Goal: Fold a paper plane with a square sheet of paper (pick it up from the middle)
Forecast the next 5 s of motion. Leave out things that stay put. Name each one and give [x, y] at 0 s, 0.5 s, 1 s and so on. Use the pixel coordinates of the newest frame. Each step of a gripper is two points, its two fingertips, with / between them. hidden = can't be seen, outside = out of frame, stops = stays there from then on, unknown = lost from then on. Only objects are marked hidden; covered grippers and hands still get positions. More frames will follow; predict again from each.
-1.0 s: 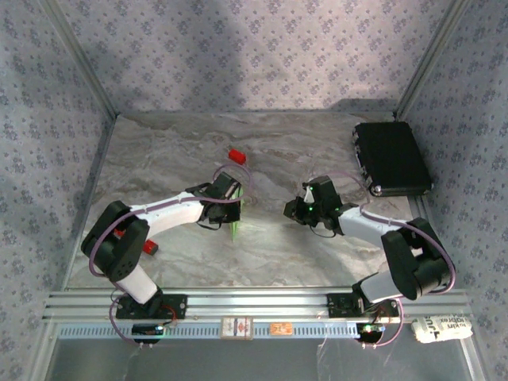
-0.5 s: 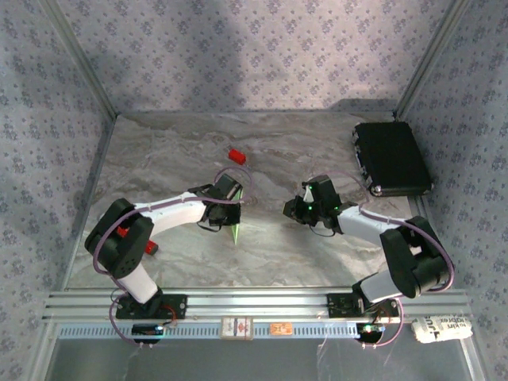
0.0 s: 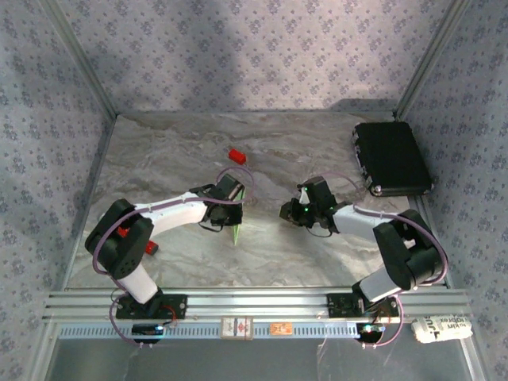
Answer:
green paper plane: [237, 214] [238, 214] [240, 214] [243, 214] [245, 214] stops
robot's left gripper: [234, 219]/[236, 219] [235, 220]/[239, 220] [237, 221]/[241, 221] [238, 223]/[243, 223] [240, 223]/[245, 224] [236, 223]/[245, 223] [237, 224]/[248, 224] [240, 226]/[252, 226] [241, 225]/[255, 223] [232, 205]/[252, 204] [151, 187]/[179, 180]
robot's right gripper: [280, 214]/[282, 216] [275, 215]/[278, 217] [274, 215]/[276, 216] [273, 215]/[276, 216] [273, 215]/[276, 216] [278, 210]/[281, 211] [283, 210]/[286, 212] [287, 210]/[289, 211] [291, 210]/[294, 211] [307, 195]/[321, 201] [335, 178]/[362, 178]

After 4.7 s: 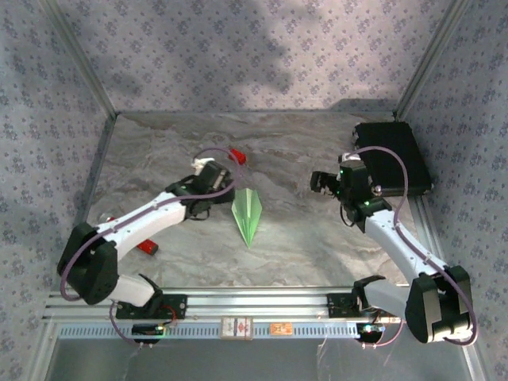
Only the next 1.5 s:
robot's left gripper: [198, 191]/[227, 188] [135, 189]/[164, 183] [138, 184]/[166, 180] [139, 187]/[166, 182]
robot's right gripper: [318, 176]/[345, 181] [337, 183]/[362, 183] stops

